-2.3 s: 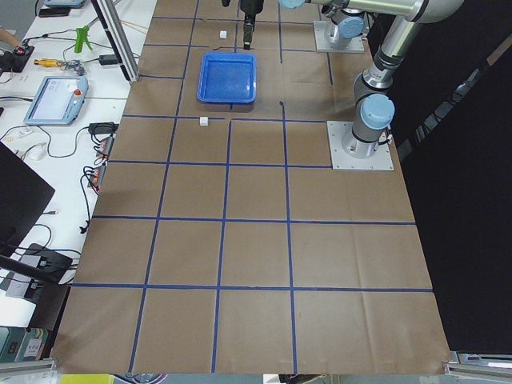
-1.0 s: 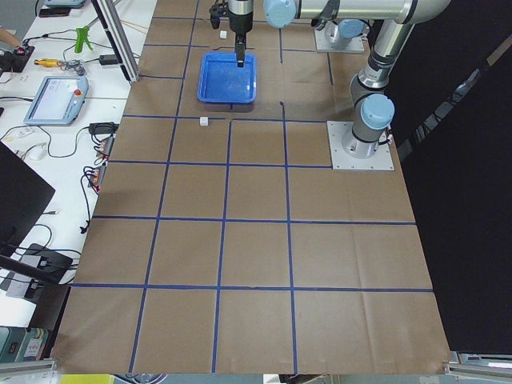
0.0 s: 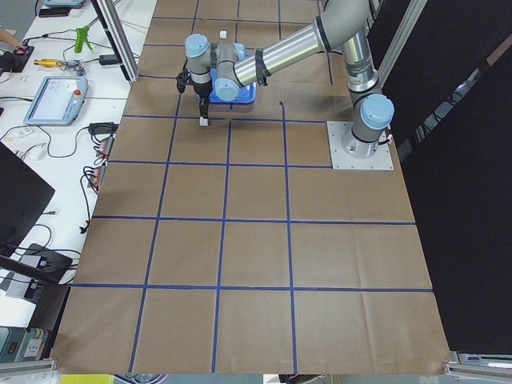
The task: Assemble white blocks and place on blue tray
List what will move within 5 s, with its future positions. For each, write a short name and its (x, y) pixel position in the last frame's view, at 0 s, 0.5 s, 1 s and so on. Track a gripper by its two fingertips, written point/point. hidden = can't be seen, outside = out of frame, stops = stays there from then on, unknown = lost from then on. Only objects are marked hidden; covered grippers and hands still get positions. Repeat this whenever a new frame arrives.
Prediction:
white block: (204, 121) (204, 121) (204, 121) (205, 116) (211, 94) (218, 82) (225, 81) (229, 80) stops
robot's left gripper: (206, 118)/(208, 103) (205, 126)/(207, 112) (204, 127)/(206, 117) (202, 122)/(204, 116) (205, 99)/(209, 95) (217, 81)/(224, 80) (223, 81)/(230, 82) (226, 83)/(233, 83) (228, 82)/(235, 83) (226, 81)/(239, 82) (226, 70)/(245, 70)
robot's right gripper: outside outside (236, 4)/(219, 4) (234, 23)/(218, 22) (237, 31)/(221, 30) (238, 34)/(223, 33) (234, 35)/(225, 35) (230, 33)/(224, 33) (228, 21)/(222, 21) (236, 22)/(229, 22) (239, 31)/(232, 31)

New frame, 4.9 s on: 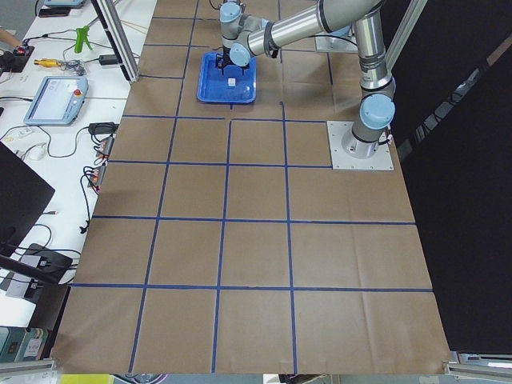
white block: hidden hidden (229, 61) (228, 68) (230, 73) (231, 75) stops
robot's left gripper: (225, 75)/(243, 75) (236, 55)/(256, 52) (244, 44)/(266, 38) (234, 56)/(250, 44) (241, 60)/(242, 46) (240, 54)/(240, 38) (235, 53)/(236, 37) stops
robot's right gripper: (239, 29)/(232, 29) (237, 41)/(231, 40) (235, 55)/(228, 54) (233, 69)/(227, 68) (235, 74)/(228, 73) (237, 76)/(230, 75) stops

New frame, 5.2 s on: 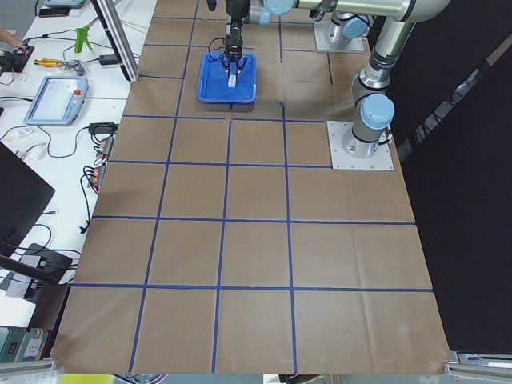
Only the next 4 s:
robot's right gripper: (237, 80)/(231, 79) (238, 80)/(231, 80) (240, 79)/(227, 77) (236, 72)/(219, 69) (236, 51)/(219, 49) (239, 28)/(227, 23) (244, 12)/(239, 3) outside outside

